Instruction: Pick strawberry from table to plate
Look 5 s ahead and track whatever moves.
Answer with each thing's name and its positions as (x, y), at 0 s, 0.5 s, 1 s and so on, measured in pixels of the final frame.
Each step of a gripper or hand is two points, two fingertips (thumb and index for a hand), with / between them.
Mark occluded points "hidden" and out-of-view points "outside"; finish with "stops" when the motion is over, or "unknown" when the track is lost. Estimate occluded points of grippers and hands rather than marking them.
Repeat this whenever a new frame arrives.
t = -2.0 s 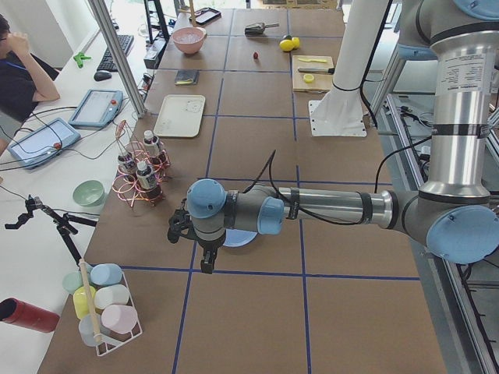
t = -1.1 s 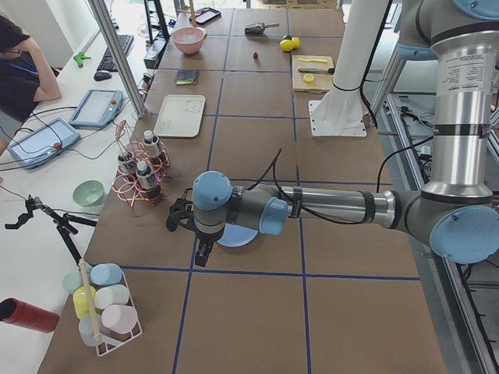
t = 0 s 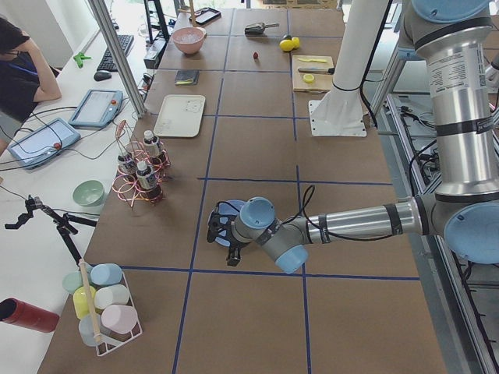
blue plate: (234, 224) (234, 224) (234, 224) (234, 224) (233, 223) (231, 202) (230, 175) (232, 152) (237, 133) (241, 114) (247, 111)
robot's left gripper: (229, 258)/(233, 234) (232, 255)/(233, 231) (228, 255)/(228, 233) (229, 254)/(229, 237) (230, 249)/(230, 243) (240, 234)/(240, 233) (237, 209)/(237, 208) (229, 170)/(229, 169) (232, 136)/(232, 135) (245, 125)/(244, 124) (254, 125)/(254, 124)
robot's right gripper: (244, 3)/outside (244, 3)/outside (244, 3)/outside (244, 3)/outside (244, 3)/outside (243, 2)/outside (243, 2)/outside (241, 7)/(243, 3) (239, 25)/(241, 21) (242, 35)/(244, 31) (244, 41)/(246, 37)

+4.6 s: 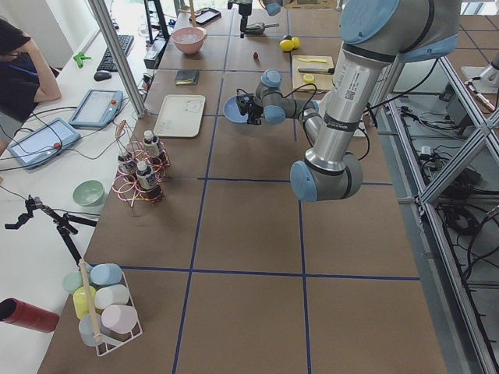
blue plate: (242, 109) (248, 111) (252, 113) stops
red strawberry: (256, 55) (256, 55) (256, 55) (256, 55) (256, 55) (256, 55) (256, 55) (256, 54) (254, 53) (251, 58) (250, 73)
robot's left gripper: (248, 124)/(248, 123) (256, 126)/(256, 126) (259, 122)/(257, 115) (250, 120)/(246, 103) (245, 120)/(242, 104) (245, 121)/(241, 104) (245, 121)/(241, 104) (245, 121)/(241, 104) (242, 123)/(238, 106) (231, 139)/(230, 122) (212, 171)/(218, 153)
robot's right gripper: (243, 38)/(245, 33) (244, 42)/(246, 37) (245, 44)/(247, 39) (250, 50)/(251, 44) (255, 57)/(256, 50) (255, 60)/(255, 53) (255, 60)/(256, 53) (256, 58)/(256, 56) (255, 55)/(255, 52) (249, 58)/(248, 55) (243, 67)/(243, 65)

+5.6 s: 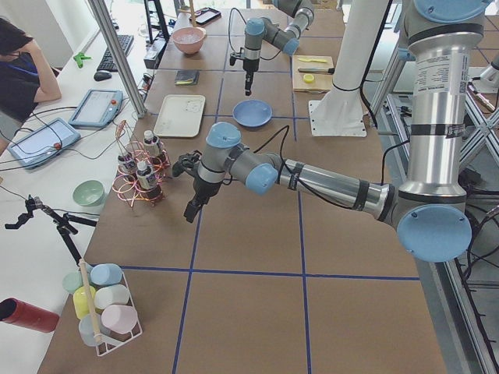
red strawberry: (248, 93) (248, 101) (249, 109) (249, 113) stops
person's hand: (17, 50)/(20, 42) (17, 50)/(20, 42) (17, 50)/(20, 42) (17, 50)/(20, 42) (17, 50)/(20, 42) (17, 49)/(19, 41) (17, 49)/(19, 40) (16, 48)/(18, 39) (13, 47)/(15, 39) (11, 45)/(12, 37) (9, 44)/(11, 37)
robot's left gripper: (189, 222)/(203, 205) (185, 230)/(201, 213) (185, 232)/(200, 214) (185, 234)/(200, 216) (191, 236)/(205, 217) (194, 252)/(207, 230) (204, 269)/(214, 242) (211, 270)/(216, 242) stops
robot's right gripper: (247, 97)/(248, 94) (248, 110)/(248, 107) (247, 112)/(248, 109) (246, 113)/(248, 106) (244, 90)/(246, 80) (241, 49)/(241, 40) (239, 21)/(237, 14) (241, 11)/(238, 5) (241, 4)/outside (248, 7)/(248, 2) (250, 8)/(250, 3)

